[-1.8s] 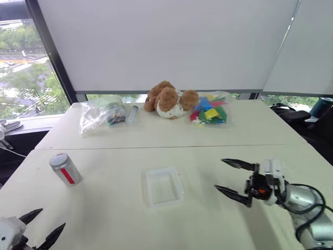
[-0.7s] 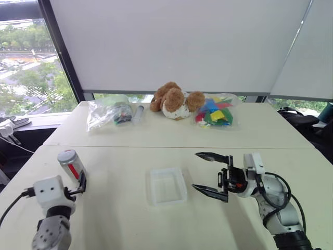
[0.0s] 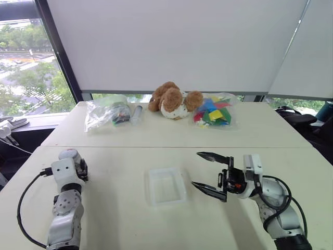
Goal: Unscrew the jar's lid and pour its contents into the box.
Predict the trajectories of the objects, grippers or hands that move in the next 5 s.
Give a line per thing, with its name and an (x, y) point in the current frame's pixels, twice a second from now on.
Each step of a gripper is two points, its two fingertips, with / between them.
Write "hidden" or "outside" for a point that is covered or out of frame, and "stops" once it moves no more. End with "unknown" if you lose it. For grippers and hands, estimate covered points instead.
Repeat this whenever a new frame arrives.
silver jar with red stripe: (73, 167) (117, 168) (155, 174) (160, 177) (165, 183) (165, 184) (161, 177) stops
silver lid with red mark: (68, 155) (114, 156) (154, 161) (158, 164) (164, 170) (164, 170) (160, 163) stops
left gripper: (63, 162)/(83, 159) (115, 161)/(127, 167) (159, 165)/(166, 179) (163, 168)/(170, 184) (170, 172)/(176, 192) (170, 172)/(176, 193) (166, 167)/(172, 183) stops
right gripper: (196, 153)/(191, 182) (176, 147)/(172, 175) (158, 145)/(153, 172) (154, 151)/(152, 174) (152, 160)/(157, 181) (161, 155)/(170, 181) (159, 142)/(161, 170) (149, 143)/(146, 169) (150, 144)/(147, 169) (149, 144)/(147, 170) (147, 146)/(145, 172)

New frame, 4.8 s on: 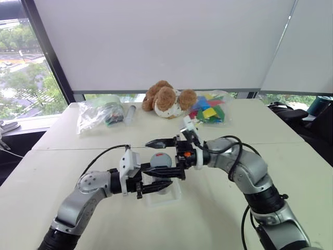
silver jar with red stripe: (162, 176) (161, 175) (161, 175) (160, 175) (160, 175) (155, 171) (142, 166) (138, 159) (132, 151) (144, 142) (150, 147)
silver lid with red mark: (161, 161) (160, 162) (160, 162) (159, 162) (159, 161) (183, 157) (231, 158) (233, 176) (233, 176) (238, 177) (236, 177)
left gripper: (166, 166)/(173, 182) (166, 166)/(173, 182) (165, 166)/(172, 182) (165, 166)/(171, 182) (165, 165)/(172, 182) (159, 162)/(166, 178) (146, 158)/(154, 171) (143, 153)/(149, 165) (133, 144)/(142, 159) (145, 142)/(151, 134) (153, 147)/(158, 144)
right gripper: (145, 145)/(142, 171) (150, 146)/(149, 172) (155, 148)/(156, 174) (158, 148)/(161, 175) (151, 149)/(153, 172) (176, 149)/(175, 164) (228, 149)/(221, 159) (233, 162)/(223, 176) (219, 167)/(218, 195) (213, 171)/(211, 198) (214, 172)/(210, 197)

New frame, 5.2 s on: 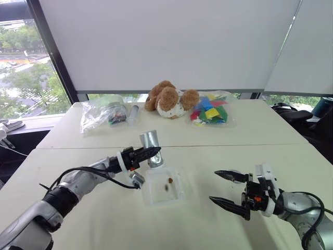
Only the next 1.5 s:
silver jar with red stripe: (152, 149) (116, 144) (71, 155) (61, 172)
small brown pellet: (166, 187) (175, 196) stops
left gripper: (156, 149)/(161, 148) (114, 144)/(127, 143) (62, 152)/(82, 151) (52, 167)/(74, 165)
right gripper: (214, 172)/(209, 197) (208, 167)/(204, 195) (196, 159)/(192, 189) (190, 157)/(188, 187)

